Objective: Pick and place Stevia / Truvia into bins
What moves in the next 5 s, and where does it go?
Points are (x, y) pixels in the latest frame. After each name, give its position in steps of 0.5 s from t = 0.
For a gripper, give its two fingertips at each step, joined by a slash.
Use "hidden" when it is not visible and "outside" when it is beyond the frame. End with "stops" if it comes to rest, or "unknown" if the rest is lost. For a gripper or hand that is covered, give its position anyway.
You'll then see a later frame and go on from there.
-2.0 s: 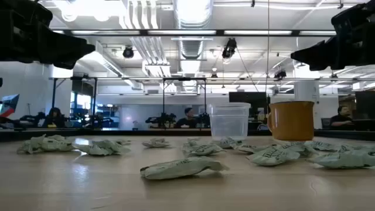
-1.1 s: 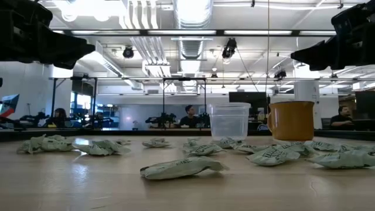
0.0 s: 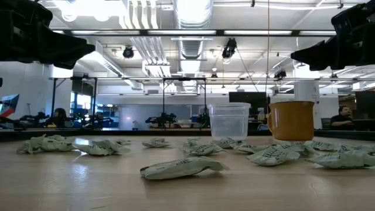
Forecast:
robot's left gripper: (94, 56)/(87, 52) (94, 56)/(87, 52) (94, 56)/(87, 52) (94, 56)/(87, 52) (94, 56)/(87, 52) (94, 43)/(87, 36) (97, 41)/(91, 34) (111, 61)/(105, 57) (129, 112)/(125, 116) (119, 123)/(116, 127) (122, 131)/(119, 135)
robot's right gripper: (293, 56)/(291, 57) (293, 56)/(291, 57) (293, 56)/(291, 57) (293, 56)/(291, 57) (293, 56)/(291, 57) (293, 54)/(291, 56) (295, 22)/(293, 24) (298, 17)/(295, 19) (300, 36)/(296, 39) (295, 41)/(290, 45) (301, 37)/(293, 42)

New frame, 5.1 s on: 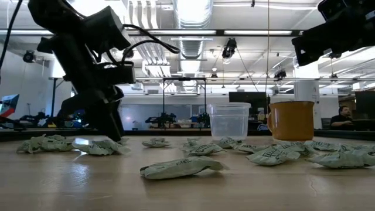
pale green sweetener packet: (121, 142) (120, 142) (142, 123) (179, 81) (203, 80) (218, 113) (227, 132) stops
robot's left gripper: (122, 134)/(119, 139) (119, 136)/(117, 138) (131, 126)/(131, 126) (184, 69)/(184, 70) (217, 73)/(217, 74) (221, 93)/(221, 93) (213, 89)/(215, 91) (179, 67)/(177, 67) (138, 75)/(130, 74) (135, 65)/(127, 62) (135, 67)/(127, 64)
robot's right gripper: (302, 36)/(293, 42) (302, 36)/(294, 42) (301, 37)/(294, 42) (301, 37)/(294, 42) (300, 42)/(293, 46) (299, 44)/(294, 48) (304, 65)/(297, 68) (301, 91)/(295, 93) (288, 115)/(281, 116) (293, 147)/(287, 146) (296, 149)/(293, 149)

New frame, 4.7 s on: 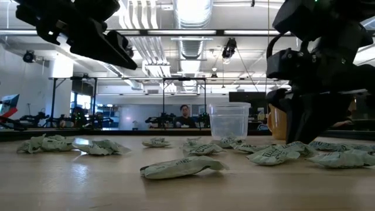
pale green sweetener packet: (292, 145) (295, 145) (260, 96) (230, 86) (229, 105) (229, 124) (229, 131) stops
pale green sweetener packet: (158, 141) (158, 141) (158, 141) (158, 141) (158, 141) (158, 141) (158, 141) (158, 141) (159, 141) (168, 142) (177, 142)
robot's left gripper: (135, 66)/(127, 64) (135, 67)/(127, 64) (135, 66)/(127, 64) (142, 57)/(136, 56) (141, 60)/(135, 59) (144, 94)/(142, 98) (156, 123)/(154, 127) (156, 132)/(154, 135) (154, 139)/(152, 140) (154, 138)/(154, 139) (171, 127)/(169, 127)
robot's right gripper: (295, 148)/(290, 147) (294, 149)/(294, 149) (256, 88)/(256, 88) (233, 84)/(233, 84) (234, 92)/(234, 90) (236, 67)/(236, 64) (260, 29)/(255, 29) (264, 22)/(260, 22) stops

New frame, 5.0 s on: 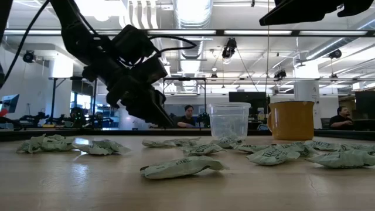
pale green sweetener packet: (177, 142) (178, 142) (181, 140) (204, 103) (222, 99) (231, 116) (232, 128) stops
robot's left gripper: (171, 127)/(169, 127) (175, 142)/(171, 142) (175, 137)/(175, 137) (199, 100)/(199, 100) (220, 83)/(220, 83) (220, 88)/(222, 90) (196, 81)/(197, 83) (163, 73)/(158, 74) (155, 64)/(151, 64) stops
robot's right gripper: (264, 23)/(261, 24) (265, 26)/(262, 26) (266, 28)/(262, 28) (266, 28)/(263, 29) (266, 29)/(263, 29) (269, 36)/(266, 36) (314, 88)/(309, 89) (318, 127)/(313, 126) (311, 138)/(308, 137) (314, 142)/(308, 141) (324, 147)/(313, 144)

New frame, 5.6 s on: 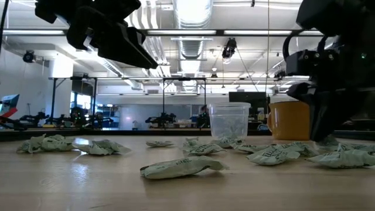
pale green sweetener packet: (327, 143) (294, 121) (262, 99) (238, 90) (232, 102) (230, 128) stops
robot's left gripper: (155, 66)/(150, 66) (155, 66)/(150, 66) (155, 66)/(150, 66) (157, 63)/(152, 63) (157, 63)/(153, 63) (158, 63)/(153, 63) (177, 97)/(174, 101) (188, 115)/(187, 116) (188, 130)/(188, 131) (187, 139)/(187, 140) (187, 139)/(187, 139)
robot's right gripper: (313, 140)/(312, 140) (291, 124)/(291, 124) (254, 87)/(254, 87) (233, 78)/(233, 78) (229, 89)/(229, 89) (228, 88)/(228, 87) (231, 82)/(231, 78) (247, 50)/(245, 49) (256, 31)/(253, 31) (256, 32)/(253, 31) (258, 34)/(255, 34)

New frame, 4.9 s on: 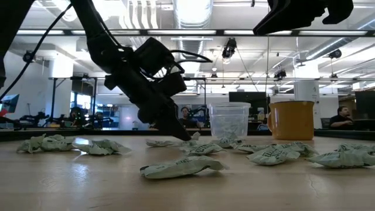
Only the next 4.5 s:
pale green sweetener packet: (192, 138) (196, 117) (212, 90) (227, 99) (228, 125) stops
robot's left gripper: (187, 139)/(187, 140) (190, 112)/(190, 112) (206, 88)/(206, 88) (221, 93)/(221, 93) (217, 92)/(220, 93) (200, 86)/(202, 87) (164, 75)/(163, 75) (137, 67)/(135, 65) (134, 67)/(132, 65) (135, 69)/(133, 68)
robot's right gripper: (257, 33)/(254, 33) (285, 58)/(281, 60) (328, 96)/(320, 97) (337, 114)/(331, 115) (344, 114)/(337, 116) (356, 115)/(345, 118) (353, 121)/(342, 124) (346, 148)/(333, 148) (349, 145)/(338, 145) (353, 153)/(344, 153)

